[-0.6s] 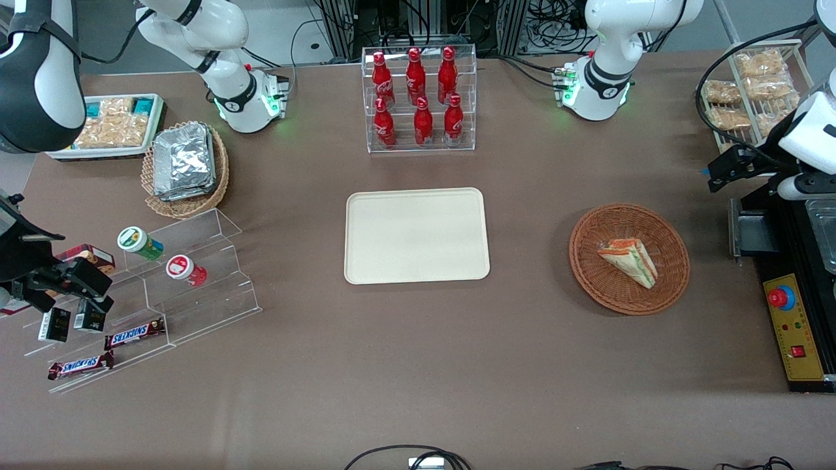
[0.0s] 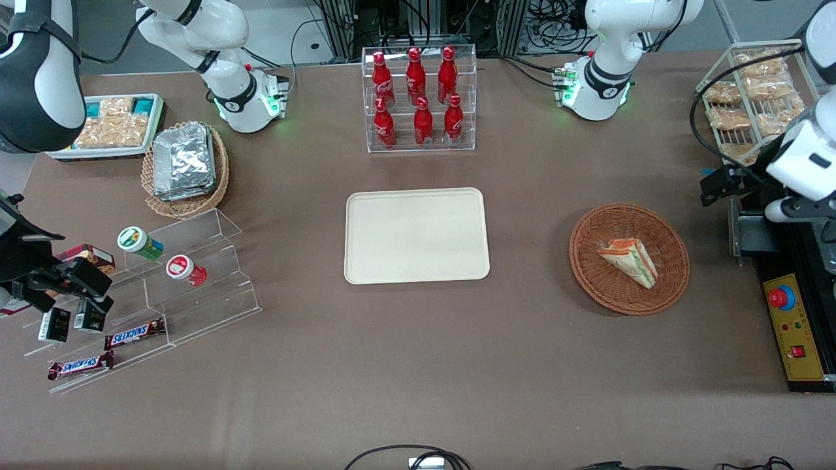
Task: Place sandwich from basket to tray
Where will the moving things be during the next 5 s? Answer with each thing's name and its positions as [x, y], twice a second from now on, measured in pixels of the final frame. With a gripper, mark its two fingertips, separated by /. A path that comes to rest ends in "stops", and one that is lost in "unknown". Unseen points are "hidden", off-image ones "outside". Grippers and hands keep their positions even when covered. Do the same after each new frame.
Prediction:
wrapped triangular sandwich: [630, 260] [630, 260] [630, 260] [630, 260] [630, 260] [630, 260] [630, 260] [635, 259] [602, 252] [549, 244] [491, 235]
gripper: [705, 202]/[758, 200] [677, 235]/[722, 227] [661, 253]/[697, 236] [637, 260]/[665, 239] [622, 265]/[648, 243] [614, 265]/[639, 243] [621, 260]/[633, 249] [636, 256]/[643, 249] [615, 246]/[622, 242] [540, 225]/[549, 224] [477, 217]/[484, 216]

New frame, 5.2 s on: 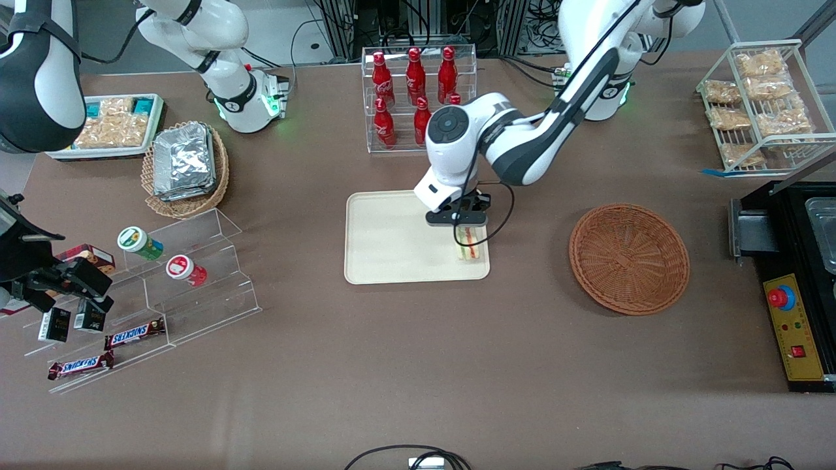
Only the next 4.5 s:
gripper: [460, 218]/[468, 218] [451, 216]/[457, 216] [452, 216]/[458, 216] [442, 215]/[463, 215] [438, 230]/[472, 226] [494, 268]/[531, 253] [559, 282]/[597, 259] [612, 274]/[656, 256] [691, 228]/[743, 216] [717, 184]/[775, 184]

